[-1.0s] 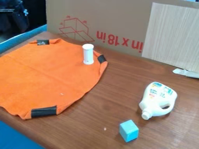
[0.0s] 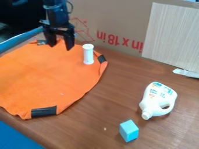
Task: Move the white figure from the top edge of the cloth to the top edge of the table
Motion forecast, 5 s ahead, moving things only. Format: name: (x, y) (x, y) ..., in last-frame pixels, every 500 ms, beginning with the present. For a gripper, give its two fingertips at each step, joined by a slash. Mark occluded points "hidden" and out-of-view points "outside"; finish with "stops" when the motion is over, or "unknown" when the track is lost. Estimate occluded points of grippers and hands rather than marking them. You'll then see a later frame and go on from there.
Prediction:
white cylindrical figure: (88, 54) (88, 54) (88, 54) (89, 54) (90, 54) (112, 55) (132, 59) (118, 43) (93, 23) (66, 21) (35, 22)
orange cloth with black tape: (45, 76) (45, 76) (45, 76) (46, 76) (46, 76) (65, 76) (83, 79) (87, 81) stops
black robot gripper: (52, 47)/(69, 50) (66, 47)/(83, 51) (73, 48)/(89, 52) (78, 50)/(93, 53) (83, 49)/(94, 51) (105, 50)/(117, 53) (124, 54)/(136, 58) (109, 39)/(121, 41) (82, 19)/(95, 19) (55, 17)/(68, 17) (25, 20)/(37, 19)

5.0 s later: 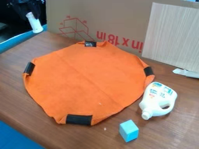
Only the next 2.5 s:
white cylindrical figure: (35, 22) (35, 27) (33, 33) (33, 36) stops
black robot gripper: (25, 20)/(37, 19) (26, 24)/(38, 23) (25, 30)/(39, 29) outside outside outside

